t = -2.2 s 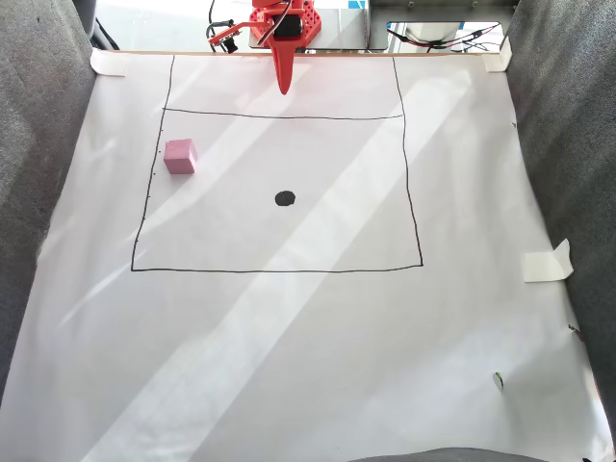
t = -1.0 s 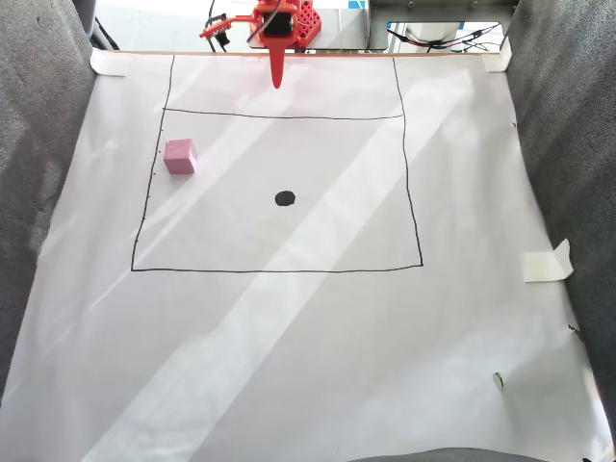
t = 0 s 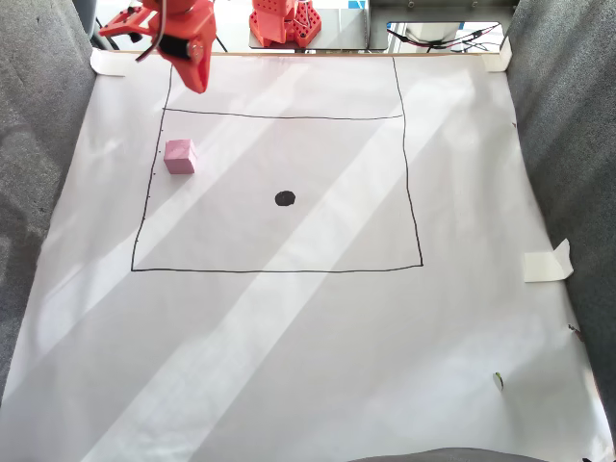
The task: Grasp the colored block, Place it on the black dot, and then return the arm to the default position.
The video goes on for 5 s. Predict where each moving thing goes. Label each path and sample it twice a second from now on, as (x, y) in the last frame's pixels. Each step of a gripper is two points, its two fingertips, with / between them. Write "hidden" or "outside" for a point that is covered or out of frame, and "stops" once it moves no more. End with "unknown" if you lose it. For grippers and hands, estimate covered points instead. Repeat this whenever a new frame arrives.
gripper: (201, 93)/(200, 94) (193, 100)/(193, 100) (172, 110)/(172, 110) (179, 128)/(177, 134) (183, 142)/(176, 159) (186, 134)/(178, 155) (186, 135)/(176, 162) (190, 134)/(180, 162) (192, 137)/(181, 165) (183, 144)/(173, 165) (181, 146)/(177, 155)

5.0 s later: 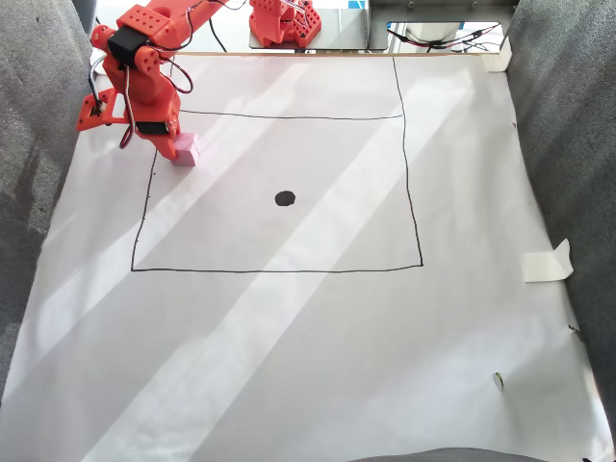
pink cube: (184, 149) (211, 140) (254, 142) (282, 159) (287, 175) (285, 182) (281, 186) (279, 189) stops
gripper: (181, 146)/(177, 155) (192, 142)/(188, 150) (255, 125)/(251, 135) (279, 142)/(276, 151) (280, 159)/(276, 168) (277, 170)/(272, 179) (276, 172)/(271, 181) (274, 173)/(269, 182) (274, 174)/(269, 183) (276, 174)/(267, 194) (278, 159)/(266, 187)

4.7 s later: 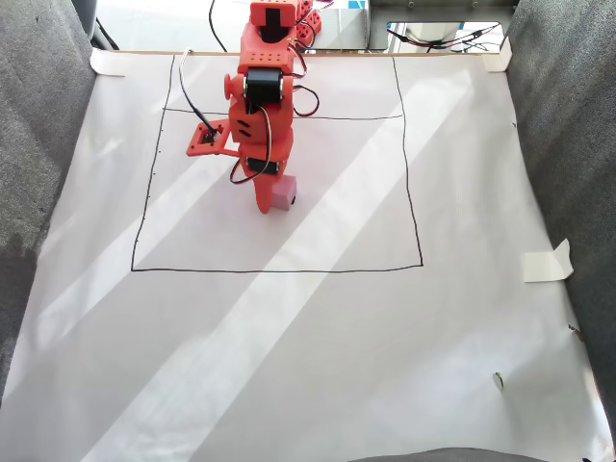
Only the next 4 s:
gripper: (276, 174)/(265, 199) (282, 138)/(273, 162) (279, 81)/(279, 81) (260, 74)/(260, 74) (278, 78)/(277, 78) (286, 92)/(286, 92) (286, 101)/(286, 101) stops

